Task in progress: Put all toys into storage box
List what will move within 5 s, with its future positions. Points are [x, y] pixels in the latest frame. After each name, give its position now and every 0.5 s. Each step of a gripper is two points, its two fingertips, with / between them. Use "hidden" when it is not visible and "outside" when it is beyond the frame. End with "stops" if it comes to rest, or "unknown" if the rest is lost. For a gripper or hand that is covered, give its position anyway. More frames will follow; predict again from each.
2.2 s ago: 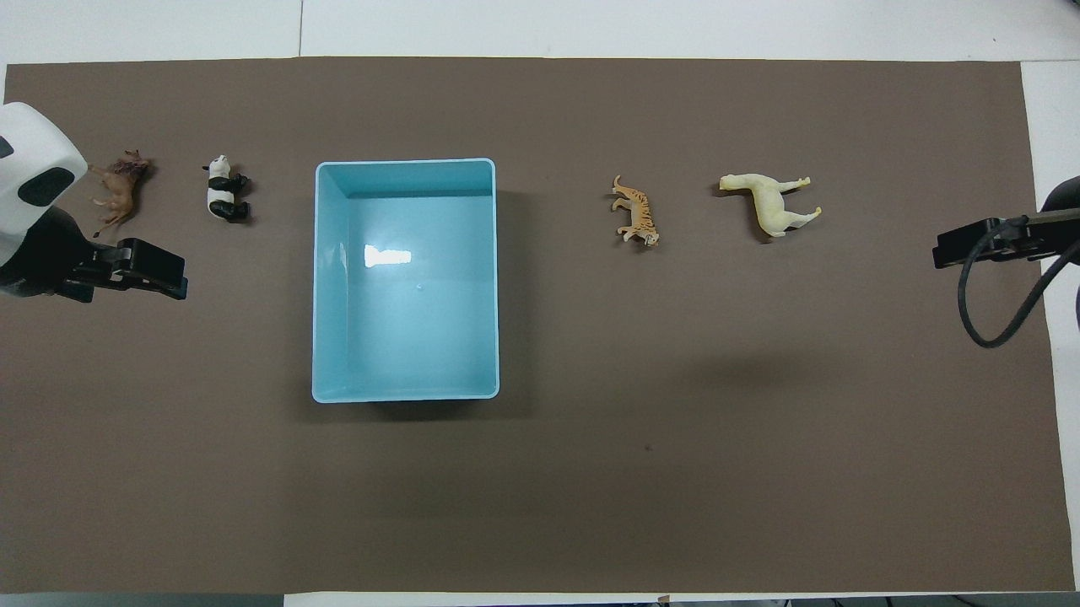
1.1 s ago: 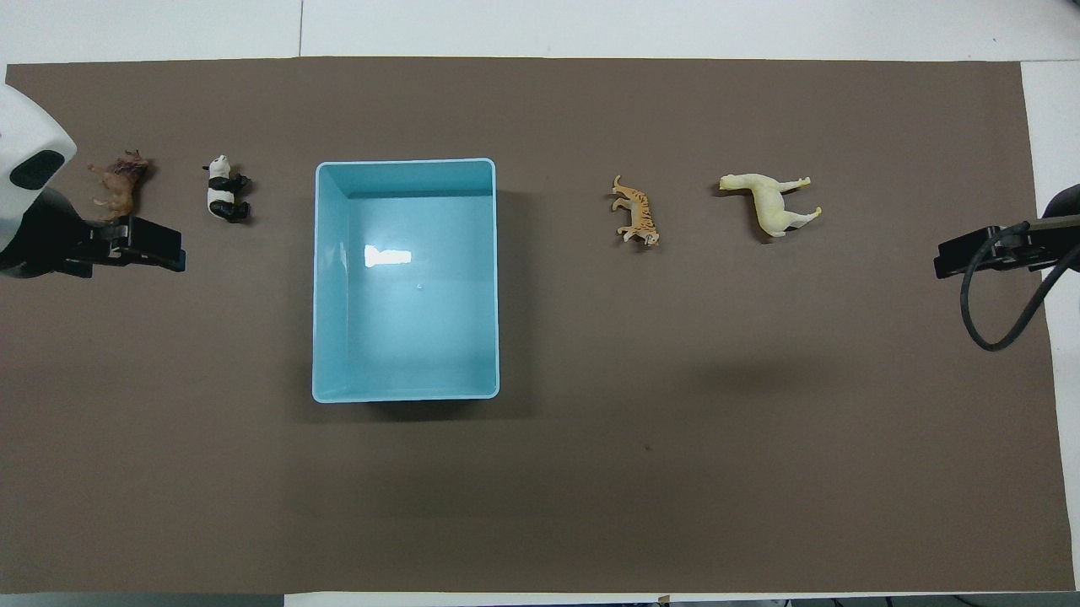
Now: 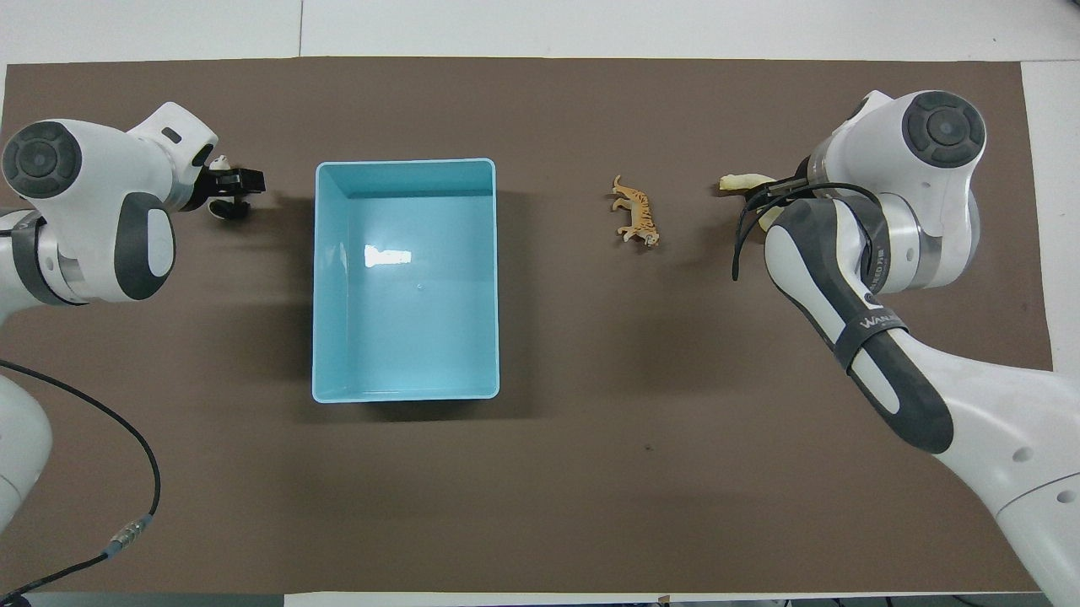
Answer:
black and white toy panda: [224, 191] [224, 191] [224, 189] [205, 171] [307, 228] [439, 305] [463, 328] hidden hidden hidden hidden
cream toy llama: [771, 202] [771, 202] [771, 202] [771, 201] [779, 178] [789, 149] [634, 191] hidden hidden [420, 303] [420, 303]
robot's left gripper: [253, 183]/[194, 189] [255, 188]/[198, 193] [245, 193]/[213, 197] [225, 180]/[191, 185] [319, 192]/[283, 205] [441, 281]/[390, 294] [360, 235]/[290, 251] [162, 187]/[88, 195] [121, 174]/[52, 177] [129, 176]/[64, 176] [141, 188]/[78, 188]
robot's right gripper: [816, 191]/[756, 202] [806, 189]/[748, 201] [800, 192]/[744, 204] [781, 196]/[746, 204] [787, 180]/[760, 185] [800, 158]/[769, 162] [656, 208]/[622, 207] [503, 276]/[469, 274] [447, 305]/[419, 303] [502, 268]/[435, 248] [643, 182]/[573, 179]

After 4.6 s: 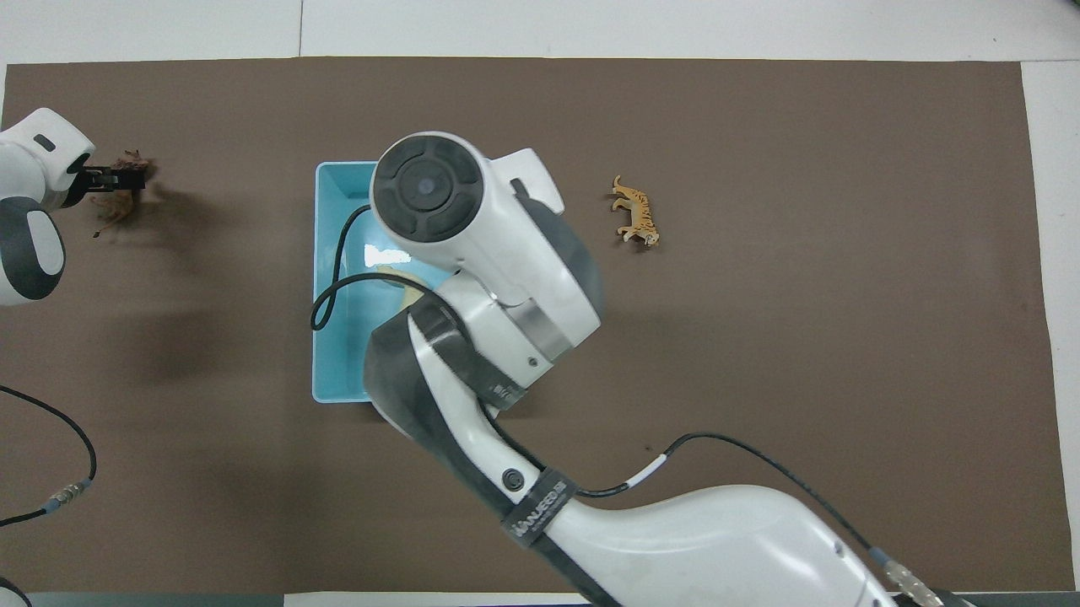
brown toy lion: [121, 189] [123, 188] [123, 183] [133, 169] [226, 181] [399, 241] [462, 268] [464, 270] [467, 268] hidden [467, 266]
orange toy tiger: [636, 212] hidden [636, 212] [637, 211] [637, 211] [648, 182] [637, 164] hidden hidden hidden [420, 290]
robot's left gripper: [131, 176]/[66, 176] [145, 191]/[84, 191] [143, 190]/[108, 190] [145, 175]/[122, 177] [219, 183]/[194, 191] [398, 247]/[358, 264] [284, 221]/[211, 251] [204, 261]/[122, 275] [194, 301]/[110, 311] [188, 286]/[104, 294] [195, 278]/[111, 283]
robot's right gripper: [548, 231]/[477, 211] [657, 184]/[590, 185] [673, 208]/[615, 217] [664, 222]/[616, 231] [655, 225]/[620, 231] [666, 198]/[627, 204] [660, 187]/[614, 190] [465, 271]/[416, 275] [438, 298]/[391, 302] [484, 269]/[410, 265] [754, 129]/[661, 135]

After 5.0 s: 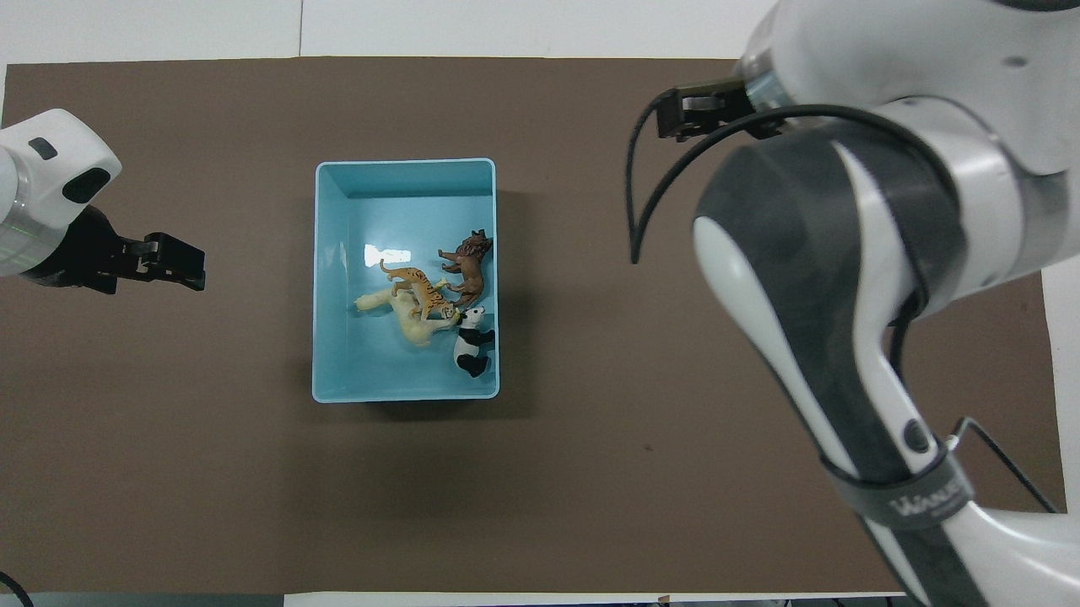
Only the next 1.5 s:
robot's right gripper: [777, 122]/[684, 129] [1028, 117]/[932, 126] [1058, 220]/[964, 223] [1034, 247]/[945, 249]

